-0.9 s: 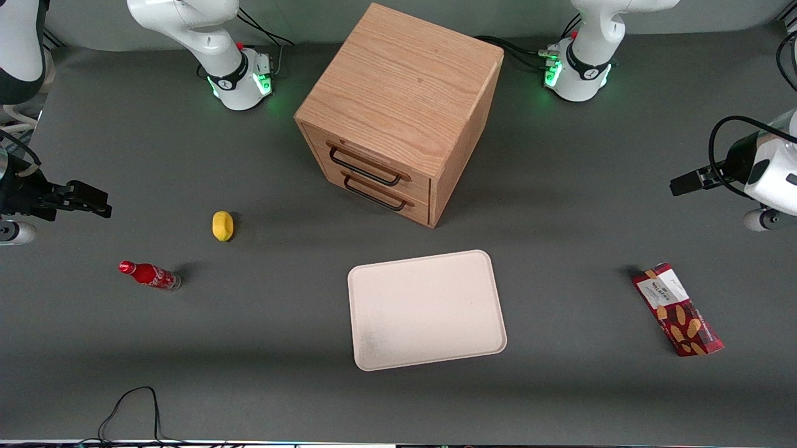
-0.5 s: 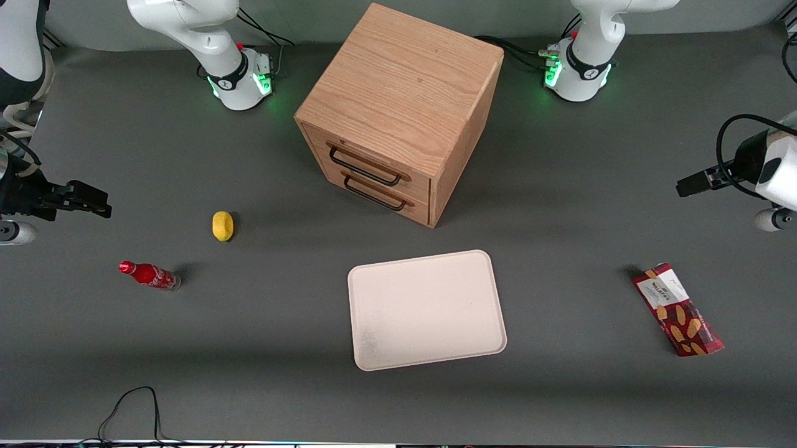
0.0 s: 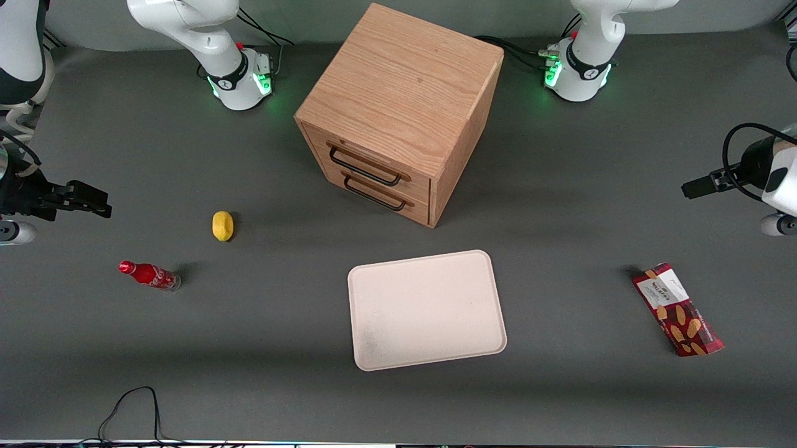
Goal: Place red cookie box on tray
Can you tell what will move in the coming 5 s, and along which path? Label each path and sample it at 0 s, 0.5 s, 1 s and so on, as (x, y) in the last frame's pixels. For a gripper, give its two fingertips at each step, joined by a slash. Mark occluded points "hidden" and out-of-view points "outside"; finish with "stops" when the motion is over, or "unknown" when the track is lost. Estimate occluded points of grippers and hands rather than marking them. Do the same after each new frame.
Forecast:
red cookie box: (679, 310) (679, 310) (679, 310) (679, 310) (679, 310) (679, 310) (679, 310) (679, 310) (676, 310) (690, 297) (736, 231)
gripper: (685, 192)/(733, 176) (706, 196)/(752, 177) (750, 223)/(794, 200) (763, 245)/outside (726, 296)/(766, 279) (693, 325)/(726, 309) (675, 329)/(705, 311) (673, 323)/(695, 311) (680, 317)/(682, 316) (689, 310)/(691, 309) (745, 241)/(747, 240)

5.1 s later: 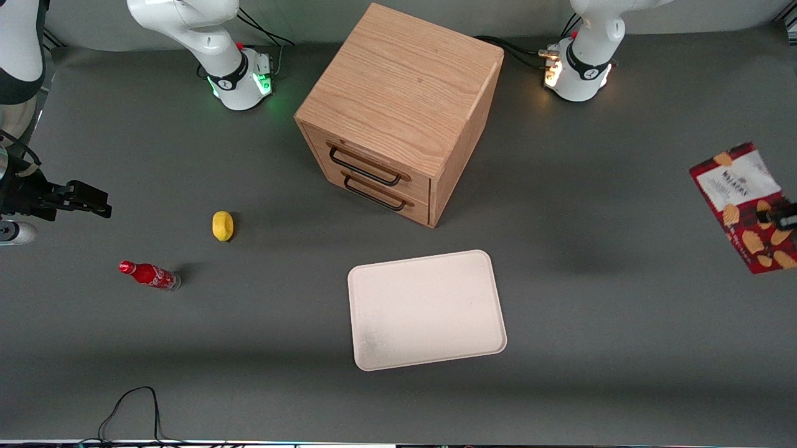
red cookie box: (752, 208) (725, 199) (567, 254) (502, 296) (486, 300) stops
gripper: (759, 217)/(761, 217) (727, 209)/(729, 209) (575, 260)/(577, 260) (506, 303)/(507, 303) (488, 306)/(490, 306) (488, 306)/(490, 306) (478, 307)/(504, 305) (476, 309)/(512, 305) (533, 298)/(573, 294) (610, 245)/(654, 242) (672, 218)/(719, 210)

